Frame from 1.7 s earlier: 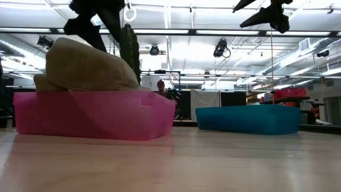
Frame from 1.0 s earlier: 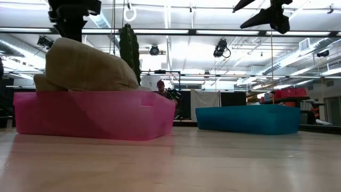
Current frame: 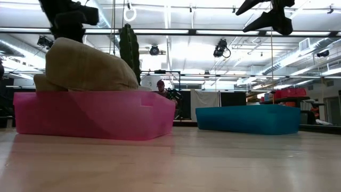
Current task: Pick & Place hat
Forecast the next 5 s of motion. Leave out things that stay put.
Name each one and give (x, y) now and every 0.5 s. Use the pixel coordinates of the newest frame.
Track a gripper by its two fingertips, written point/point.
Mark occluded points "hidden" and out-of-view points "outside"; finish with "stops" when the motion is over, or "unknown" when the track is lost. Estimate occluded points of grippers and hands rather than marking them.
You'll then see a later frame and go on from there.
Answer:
robot's left gripper: (84, 63)/(86, 62) (70, 63)/(69, 62) (74, 78)/(72, 77) (78, 79)/(74, 80) (78, 87)/(71, 91) (79, 94)/(71, 100) (81, 101)/(73, 106) (81, 106)/(74, 111) (74, 106)/(70, 110) (63, 104)/(63, 109) (59, 104)/(64, 109)

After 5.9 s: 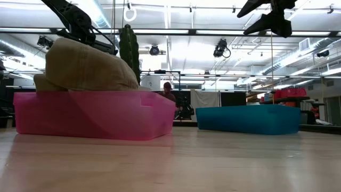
robot's left gripper: (60, 107)/(63, 111) (62, 107)/(62, 107) (71, 83)/(71, 83) (84, 72)/(93, 70) (91, 84)/(107, 77) (96, 96)/(111, 89) (99, 101)/(114, 94) (102, 102)/(113, 97) (104, 92)/(105, 91) (95, 63)/(95, 63) (88, 26)/(88, 26)

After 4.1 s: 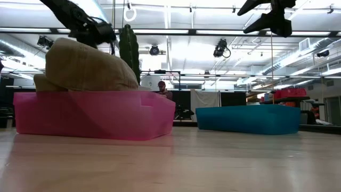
dark blue baseball cap: hidden hidden hidden (94, 20) (99, 7) (105, 2) (119, 2) (144, 2) (157, 4) (157, 3) (163, 4)
robot's left gripper: (103, 86)/(103, 86) (95, 55)/(95, 55) (85, 17)/(86, 17) outside outside outside outside outside outside stops
robot's right gripper: (239, 16)/(245, 32) (240, 16)/(245, 32) (239, 15)/(244, 31) (230, 5)/(234, 20) outside/(229, 12) outside/(224, 3) outside outside outside outside outside

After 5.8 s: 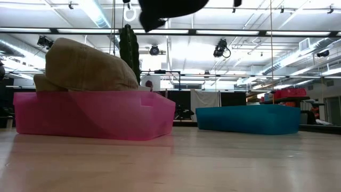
dark blue baseball cap: (172, 6) (217, 26) (237, 62) (234, 70) (233, 74) (239, 67) (251, 71) (245, 88) (241, 95) (243, 100) (244, 104)
robot's right gripper: outside outside (262, 30)/(263, 31) (260, 44)/(261, 44) (257, 41)/(257, 41) (267, 34)/(267, 34) (279, 36)/(279, 36) (263, 67)/(264, 68) (270, 71)/(270, 71) (275, 78)/(276, 78) (274, 93)/(274, 94)

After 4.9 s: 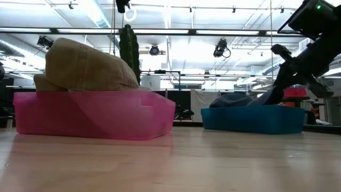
dark blue baseball cap: (245, 103) (243, 104) (237, 100) (233, 94) (228, 88) (229, 88) (233, 93) (237, 98) (239, 101) stops
teal plastic bin: (253, 119) (251, 119) (244, 119) (241, 119) stops
robot's right gripper: (273, 91)/(273, 91) (270, 94)/(271, 95) (260, 83)/(260, 83) (253, 72)/(253, 72) (251, 67)/(251, 68) (251, 71)/(251, 71) (258, 82)/(258, 82) (264, 86)/(264, 87) (269, 93)/(270, 93) (271, 97)/(282, 106) (253, 80)/(271, 100)

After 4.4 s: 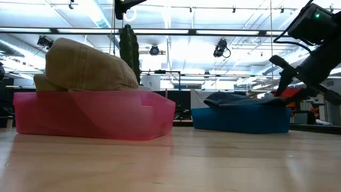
robot's left gripper: outside outside (144, 10)/outside (144, 10)/outside (145, 6)/outside (145, 2)/outside outside outside outside outside outside
robot's right gripper: (275, 100)/(282, 106) (253, 80)/(270, 100) (255, 76)/(268, 92) (252, 55)/(259, 64) (236, 34)/(239, 44) (236, 49)/(236, 49) (236, 39)/(236, 39) (231, 4)/(231, 4) outside outside outside

